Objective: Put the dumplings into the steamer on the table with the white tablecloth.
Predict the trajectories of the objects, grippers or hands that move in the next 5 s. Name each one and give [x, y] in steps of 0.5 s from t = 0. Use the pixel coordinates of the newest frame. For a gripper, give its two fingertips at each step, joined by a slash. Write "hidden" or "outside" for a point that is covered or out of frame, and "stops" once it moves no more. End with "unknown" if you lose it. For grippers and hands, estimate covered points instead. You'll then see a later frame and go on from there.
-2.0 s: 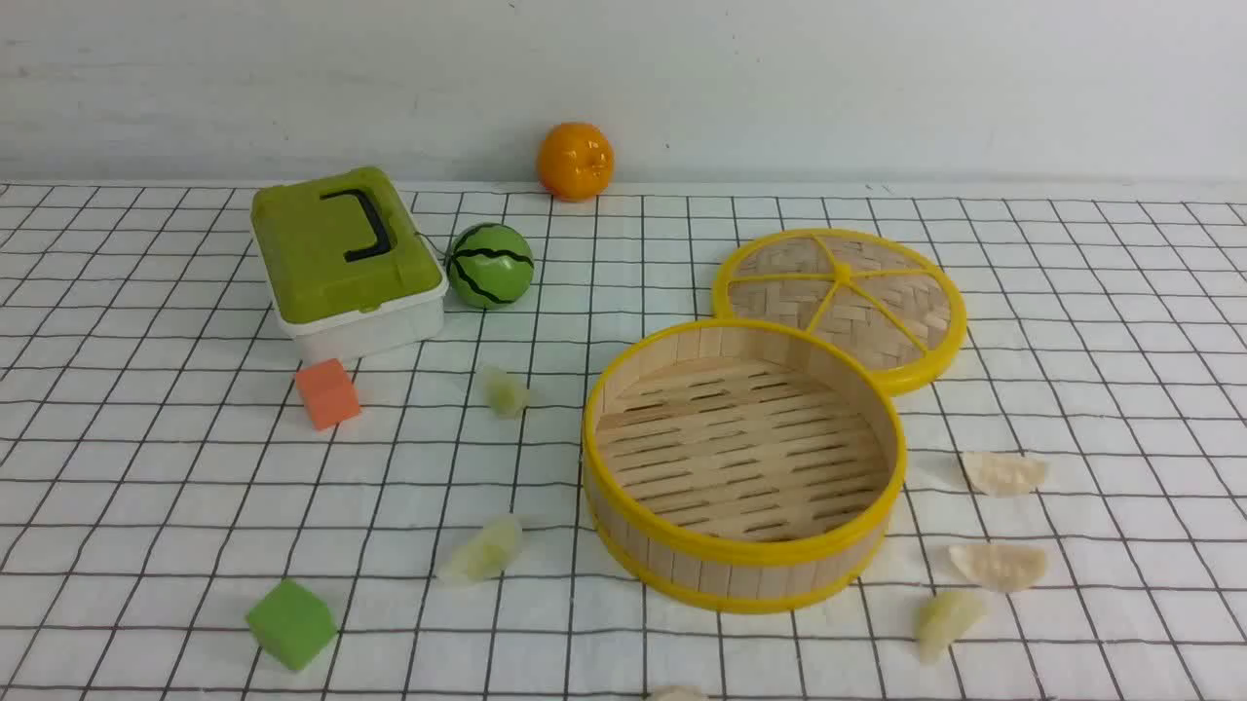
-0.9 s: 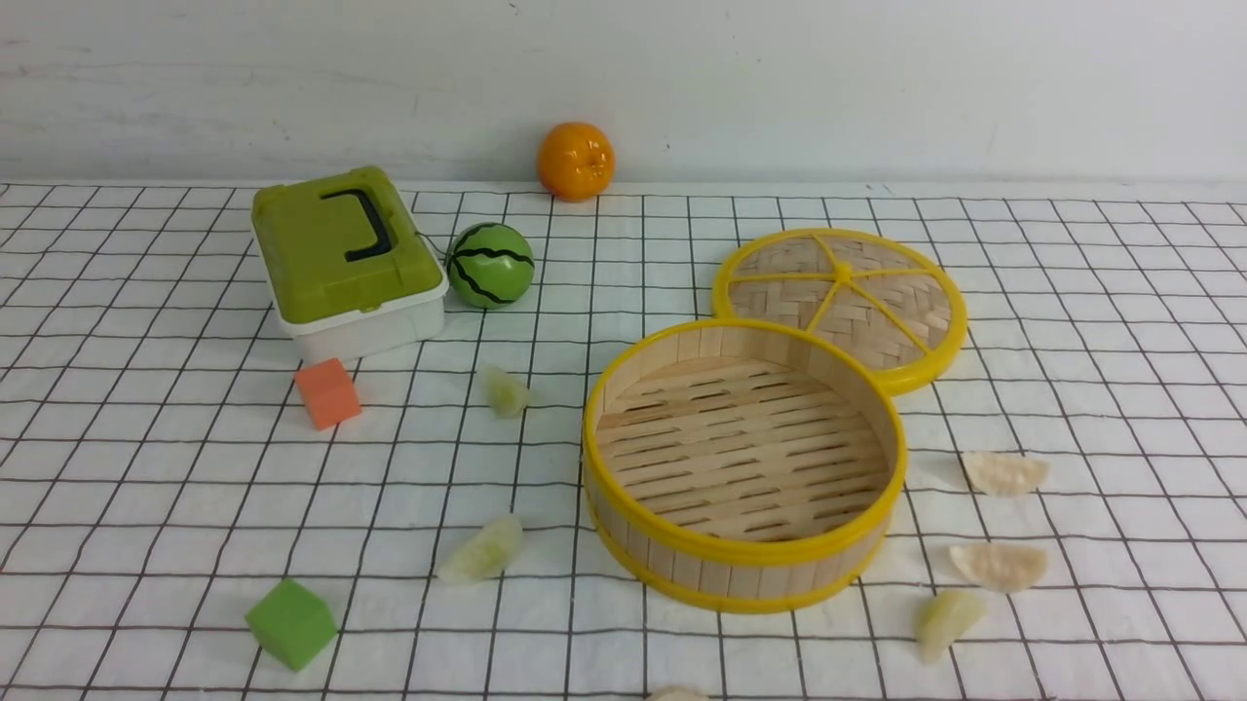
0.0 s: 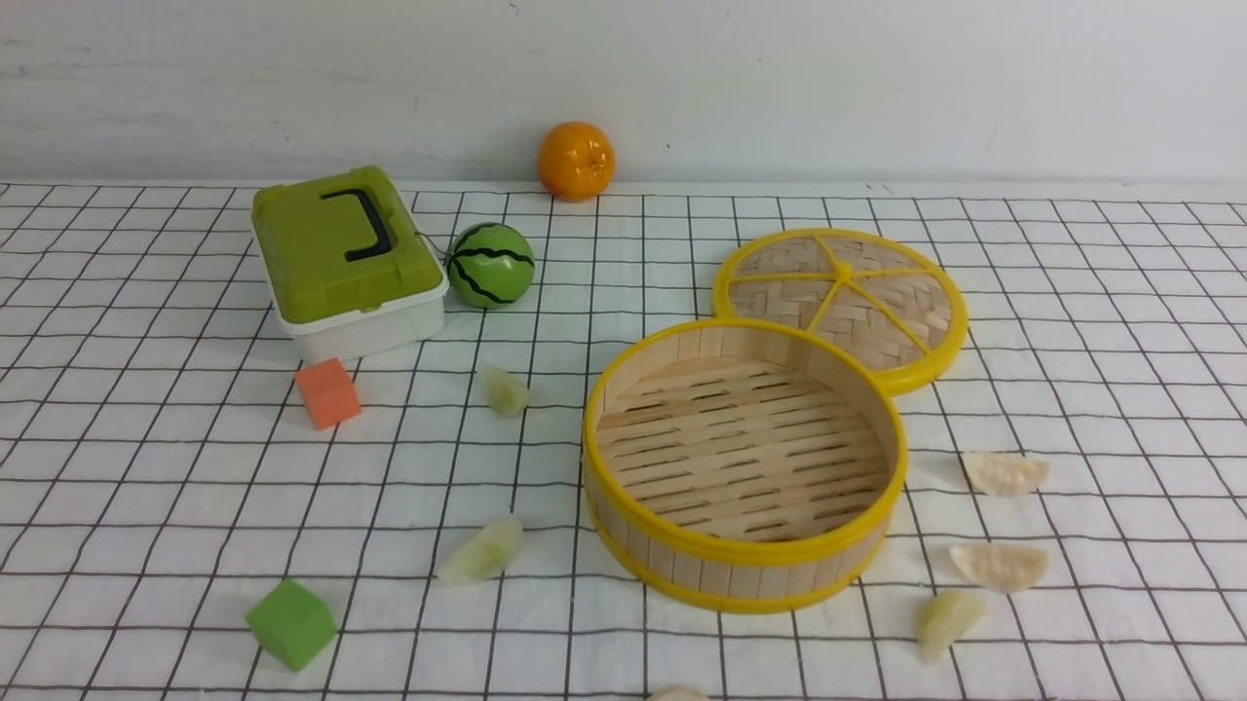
pale green dumpling: [505, 391] [505, 391] [505, 391] [505, 391] [505, 391] [505, 391] [505, 391] [505, 391] [529, 390] [648, 381] [746, 383]
robot's left gripper: outside outside outside outside [47, 497]/[58, 491] [203, 498]/[203, 498] [408, 418]/[443, 420] [442, 369]/[514, 346] [481, 400]/[525, 383] [521, 266]/[563, 263] [749, 376]/[793, 383]
robot's right gripper: outside outside outside outside outside [1181, 546]/[1182, 545] [1108, 648]/[1109, 647] [1105, 644]/[1106, 642] [1091, 625]/[1094, 621] [1078, 632]/[1080, 628] [1222, 689]/[1225, 682]

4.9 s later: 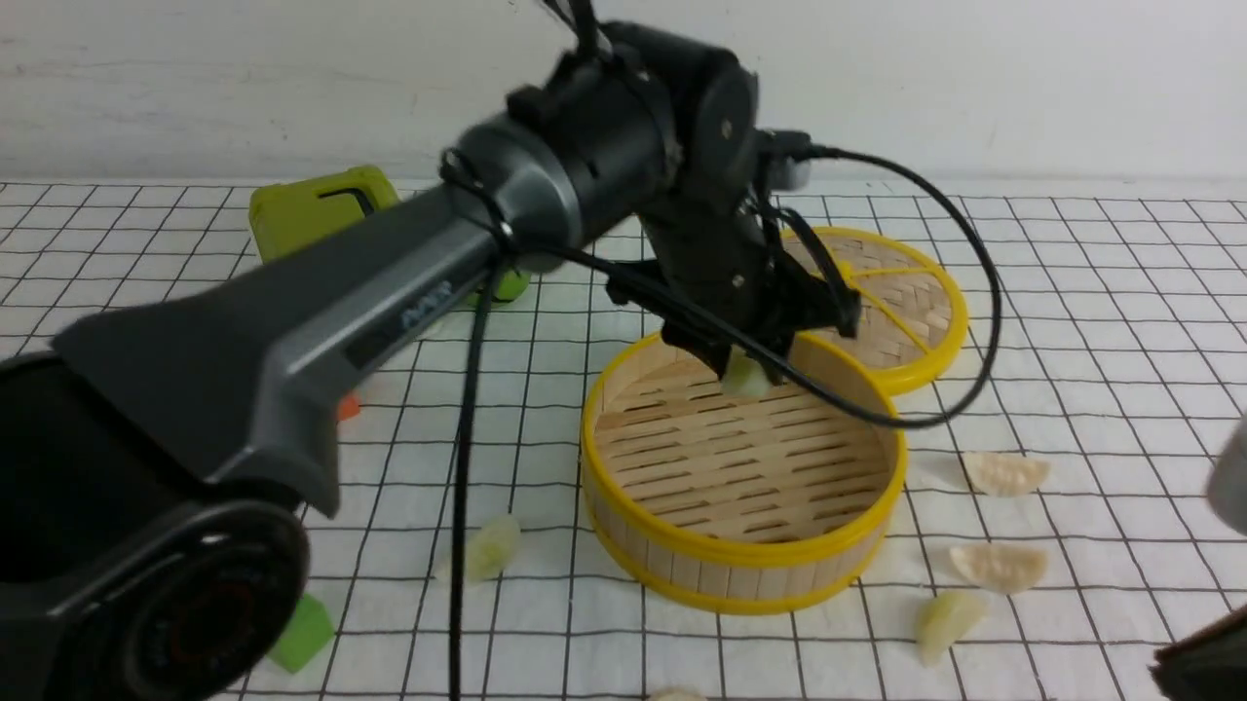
pale green dumpling: [744, 374] [755, 420] [742, 419] stops
pale green dumpling: [481, 551] [481, 551] [481, 551] [481, 551] [481, 551] [481, 551] hidden hidden [680, 413] stops
robot's left gripper: [733, 356]/[777, 363] [754, 412]/[795, 415] [694, 313]/[769, 323] [518, 290]/[601, 318] [375, 518]/[443, 537] [461, 521]/[512, 549] [466, 540]/[499, 555] [671, 339]/[711, 343] [669, 419]/[704, 420] [619, 419]/[697, 427] [648, 362]/[741, 401]
robot's right gripper: [1179, 686]/[1182, 680] outside outside [1195, 693]/[1201, 682] [1165, 659]/[1172, 647] [1163, 659]/[1172, 645] [1161, 656]/[1171, 641] [1158, 650]/[1169, 634] outside/[1156, 696] [1129, 682]/[1143, 662] outside/[1155, 682]

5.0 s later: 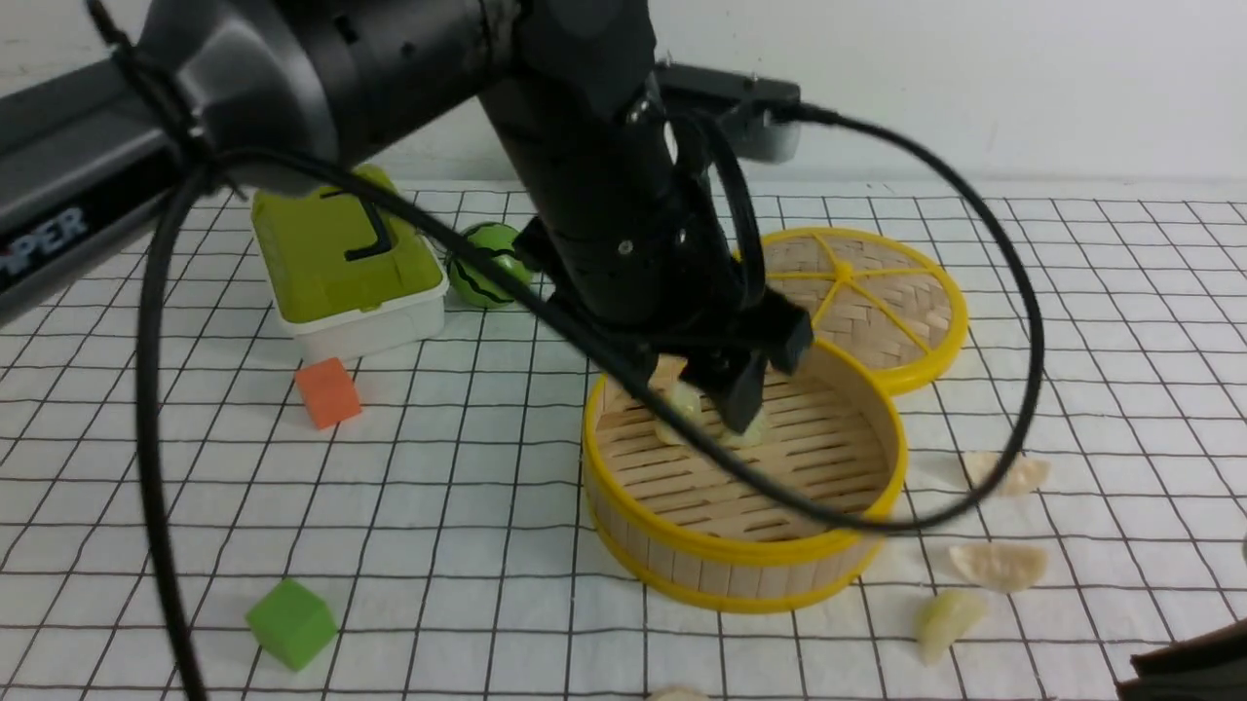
white dumpling: [676, 697] hidden hidden hidden [840, 420] [809, 425] [820, 423] stops
robot's left gripper: [648, 362]/[741, 401] [656, 643]/outside [661, 699]/outside [799, 420]/[835, 437] [800, 398]/[832, 405] [788, 410]/[848, 417] [756, 119]/[792, 128] [538, 141]/[542, 142] [196, 643]/[201, 644] outside outside
robot's right gripper: outside/[1155, 682] outside outside outside outside outside outside [1158, 586]/[1158, 586] [998, 605]/[1024, 589] [929, 617]/[1018, 605] [905, 625]/[969, 628]

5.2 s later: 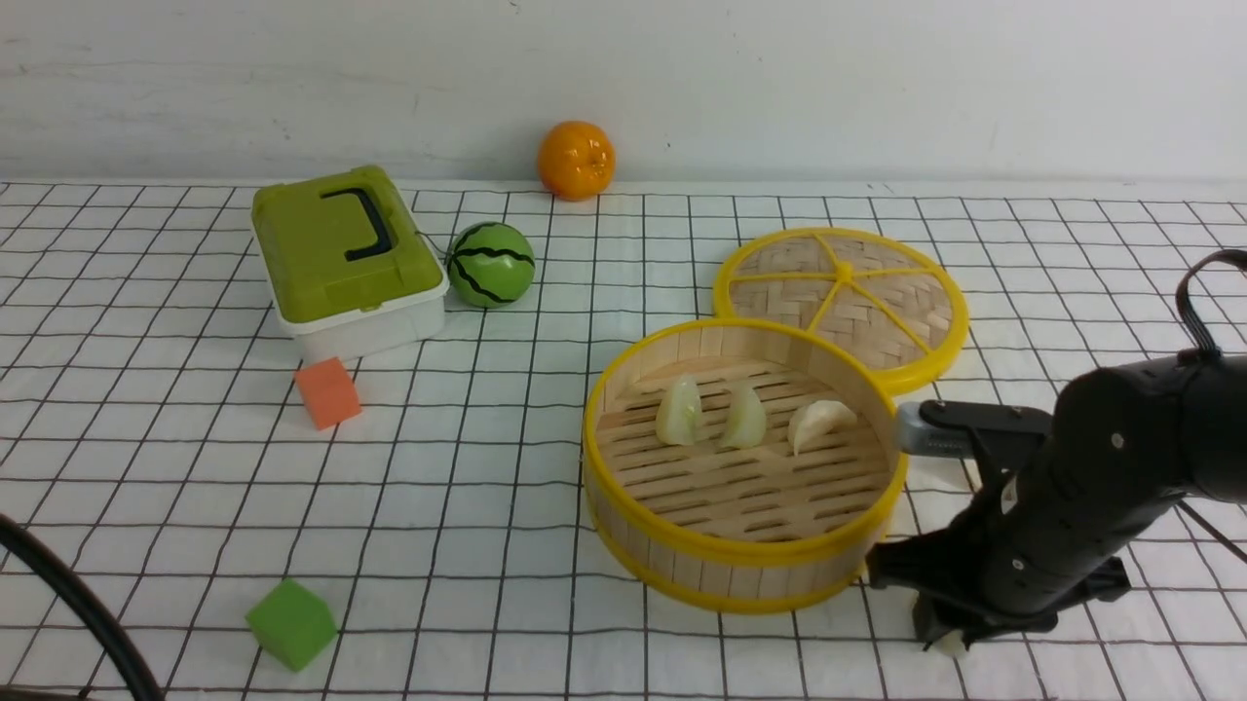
pale green dumpling: [947, 623] [872, 502] [734, 486] [695, 496] stops
white dumpling: hidden [1000, 565] [1000, 565] [1000, 565] [1000, 565] [1008, 562] [1003, 552] [988, 544] [980, 543] [924, 528] [827, 500]
robot's left gripper: outside [71, 690]/[84, 693] [58, 699]/outside outside outside [51, 677]/[72, 682] [53, 674]/[74, 679] [51, 673]/[74, 679] [50, 673]/[75, 679] [41, 682]/[66, 688] [38, 672]/[66, 679]
robot's right gripper: [919, 627]/[955, 629] [886, 500]/[922, 491] [700, 483]/[733, 475] [662, 517]/[716, 506] [891, 466]/[951, 429] [989, 569]/[1039, 541] [986, 576]/[1028, 546] [968, 553]/[1012, 531] [939, 553]/[992, 532] [955, 467]/[991, 454] [757, 470]/[792, 459]

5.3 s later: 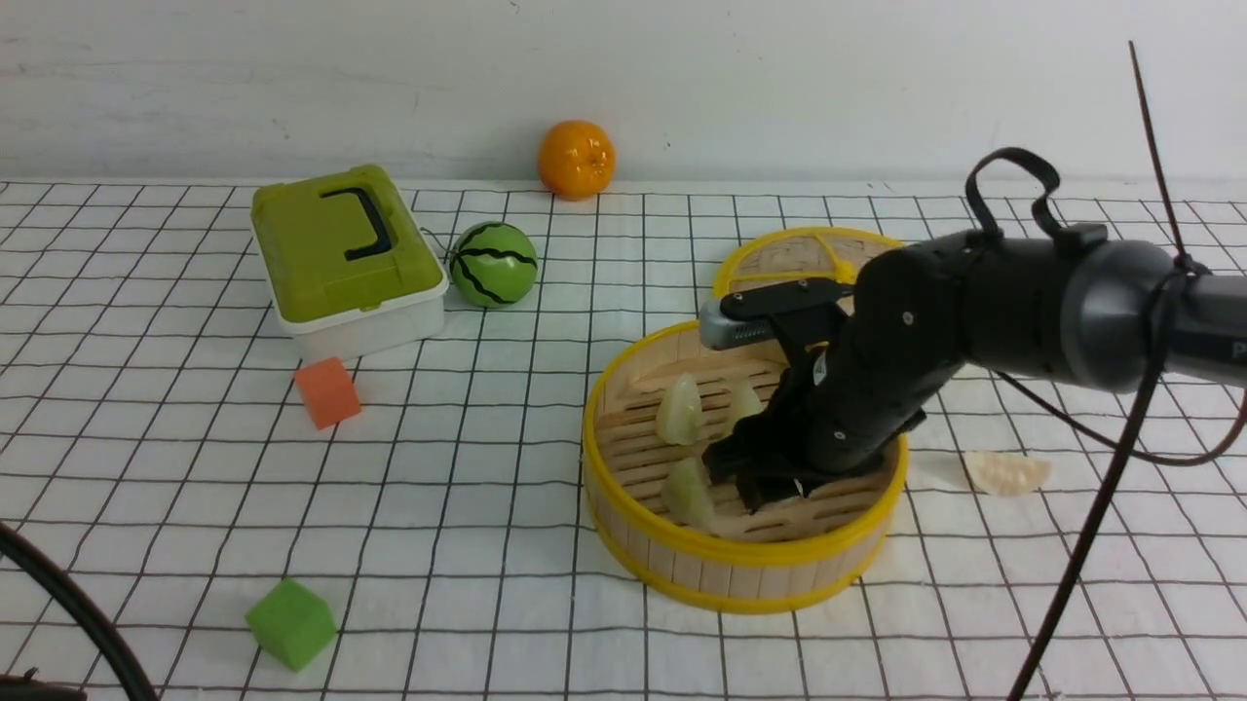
white dumpling: [1005, 473] [1005, 473] [1005, 473] [992, 456] [1000, 376] [820, 423] [820, 473] stops
robot's left gripper: [23, 688]/[53, 695] [22, 687]/[53, 695] [22, 688]/[56, 697] outside outside [46, 691]/[83, 699] outside outside outside stops
robot's right gripper: [743, 494]/[792, 480] [953, 379]/[1030, 351] [971, 481]/[1015, 450] [983, 482]/[1015, 451] [1001, 411]/[1031, 392] [816, 451]/[847, 438] [813, 495]/[850, 485] [880, 341]/[944, 321] [1071, 304]/[1071, 303] [1131, 304]/[1131, 304] [1116, 336]/[1117, 336]

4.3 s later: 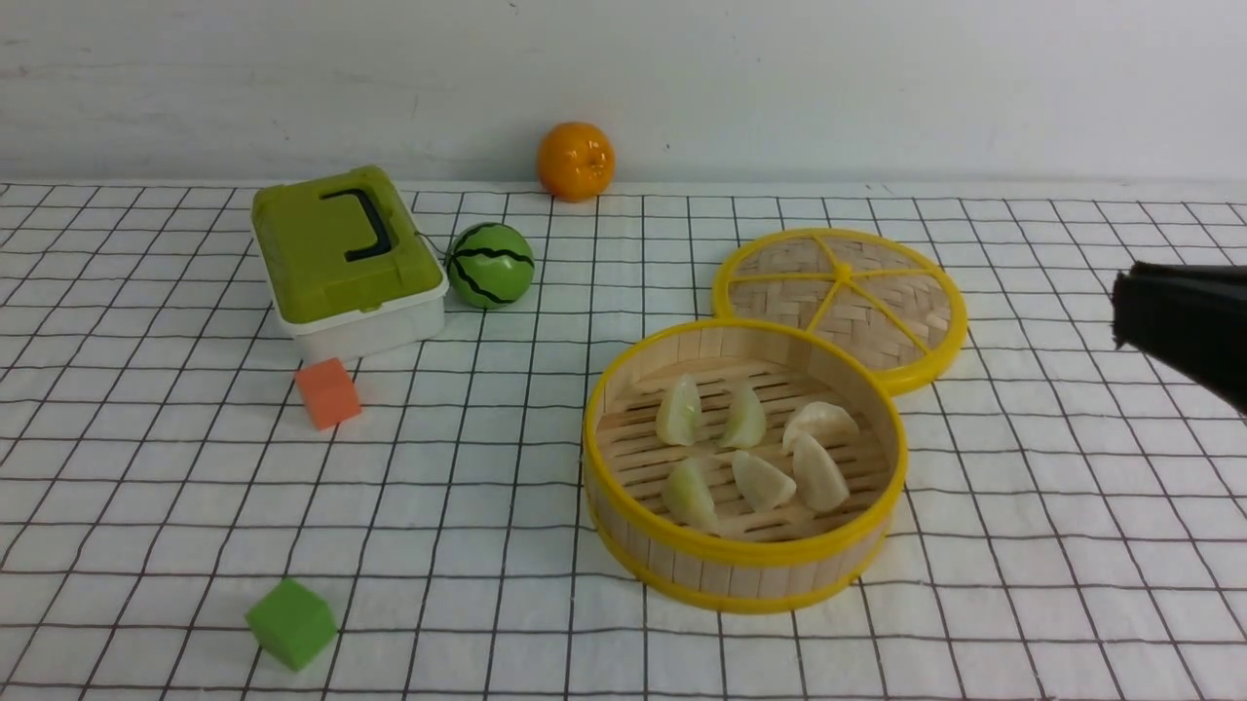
robot's right gripper: [1128, 299]/[1128, 299] [1118, 332]/[1119, 331] [1173, 364]/[1173, 364] outside outside outside outside stops

